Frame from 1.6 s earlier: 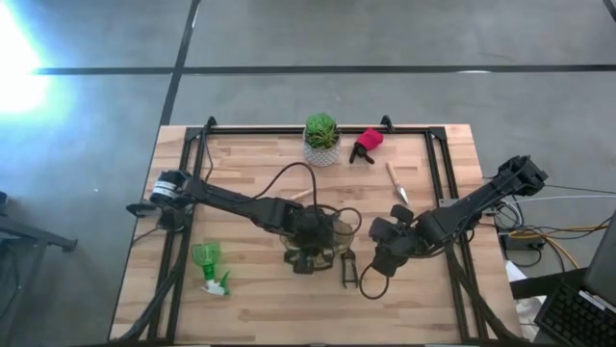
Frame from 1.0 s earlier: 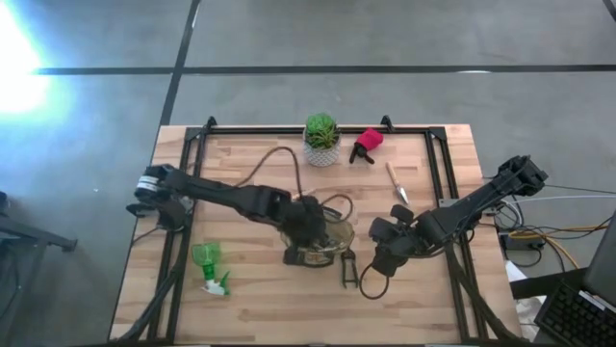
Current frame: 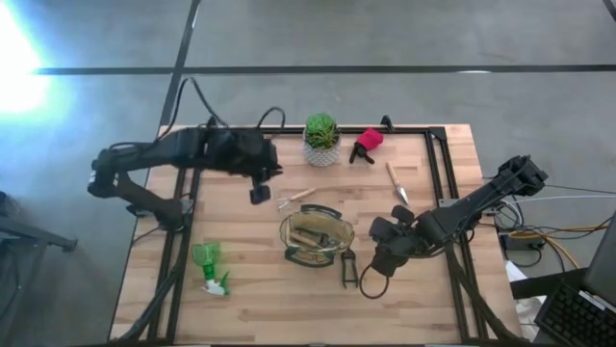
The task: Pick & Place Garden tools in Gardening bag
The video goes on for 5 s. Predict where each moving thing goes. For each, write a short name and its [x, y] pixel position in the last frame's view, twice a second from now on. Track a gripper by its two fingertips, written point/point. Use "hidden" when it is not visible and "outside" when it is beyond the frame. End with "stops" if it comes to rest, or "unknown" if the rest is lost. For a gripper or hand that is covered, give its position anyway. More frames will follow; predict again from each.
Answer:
robot's left gripper: [282, 167]/[282, 171] [289, 153]/[291, 161] [296, 162]/[298, 173] [293, 170]/[294, 181] [289, 173]/[291, 183] [297, 184]/[299, 194] [297, 187]/[300, 197] [294, 194]/[296, 204] [292, 198]/[294, 206] [294, 200]/[294, 203] [288, 198]/[288, 201]
robot's right gripper: [376, 241]/[377, 240] [377, 242]/[377, 241] [376, 238]/[376, 237] [376, 229]/[376, 228] [375, 221]/[376, 220] [372, 217]/[373, 216] stops

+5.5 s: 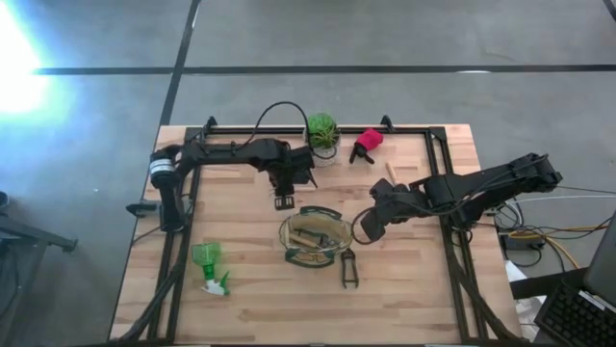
small rake with wooden handle: [292, 186] [293, 176] [296, 172] [310, 191] [320, 208] [325, 223] [323, 229] [320, 232] stops
robot's left gripper: [288, 190]/[288, 193] [284, 177]/[284, 181] [292, 169]/[292, 173] [303, 190]/[302, 195] [316, 209]/[315, 214] [319, 223]/[318, 227] [320, 230]/[319, 234] [314, 232]/[313, 237] stops

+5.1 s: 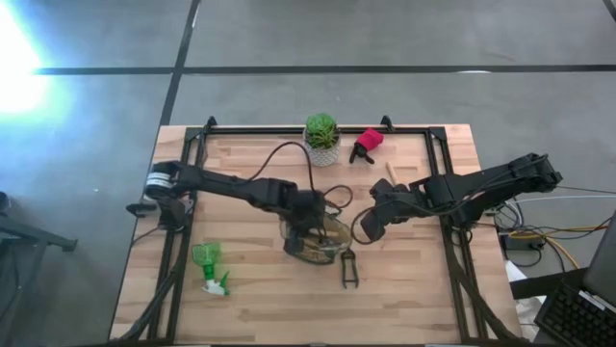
robot's left gripper: [311, 230]/[310, 234] [309, 232]/[308, 236] [311, 229]/[309, 239] [311, 230]/[310, 237] [311, 230]/[310, 236] [311, 230]/[310, 234] [309, 227]/[309, 227] [303, 216]/[303, 217] [286, 219]/[286, 220] [258, 243]/[258, 244] [230, 264]/[230, 264]

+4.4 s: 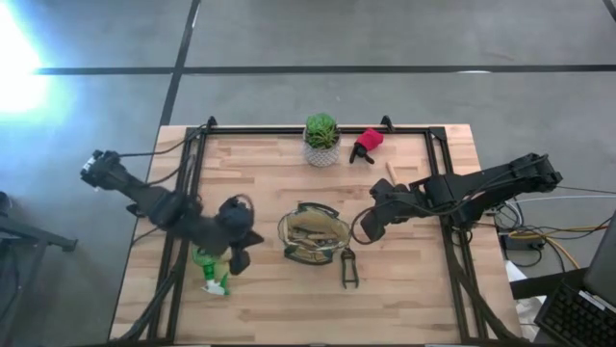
green spray bottle: [209, 266] [209, 266] [209, 266] [209, 266] [209, 266] [211, 265] [214, 265] [217, 264] [220, 263] [228, 256] [239, 244]
robot's left gripper: [264, 239]/[264, 240] [233, 261]/[233, 261] [206, 274]/[206, 274] [205, 273]/[207, 274] [205, 281]/[217, 283] [202, 274]/[219, 277] [207, 273]/[222, 275] [210, 277]/[219, 279] [213, 277]/[221, 279] [234, 266]/[240, 269] [250, 254]/[254, 260]

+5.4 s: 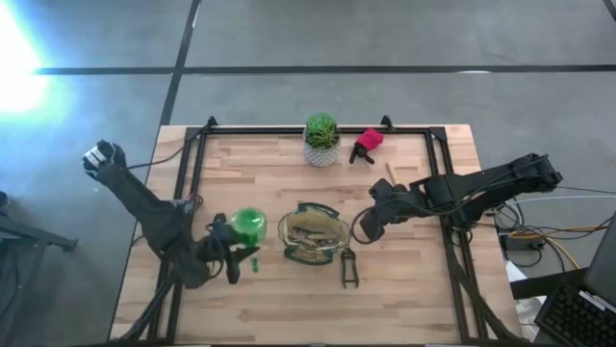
green spray bottle: [247, 234] [264, 221] [280, 208] [291, 204] [296, 200] [295, 201] [295, 208] [298, 213] [297, 216] stops
robot's left gripper: [257, 239]/[260, 247] [269, 213]/[270, 223] [277, 183]/[275, 191] [289, 181]/[283, 184] [297, 179]/[289, 179] [294, 182]/[286, 181] [295, 194]/[287, 193] [299, 199]/[290, 197] [299, 203]/[291, 201] stops
robot's right gripper: [366, 216]/[366, 215] [365, 215]/[366, 215] [365, 216]/[366, 215] [365, 212]/[366, 211] [365, 207]/[366, 206] [365, 205]/[366, 204] stops

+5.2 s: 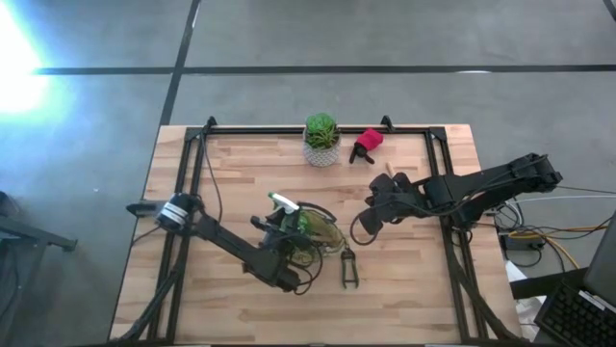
robot's left gripper: [298, 208]/[290, 205] [300, 208]/[289, 204] [300, 208]/[289, 205] [296, 212]/[285, 209] [294, 217]/[282, 215] [296, 228]/[286, 227] [287, 226]/[280, 231] [270, 210]/[274, 223] [272, 225]/[272, 241] [257, 211]/[257, 225] [258, 213]/[258, 228]
robot's right gripper: [366, 201]/[366, 200] [366, 201]/[367, 200] [366, 201]/[367, 200] [366, 201]/[367, 200] [366, 201]/[367, 200] [366, 201]/[367, 200] [366, 201]/[367, 200] [363, 201]/[364, 200] [369, 189]/[369, 188] [377, 172]/[377, 171] [368, 168]/[370, 163]

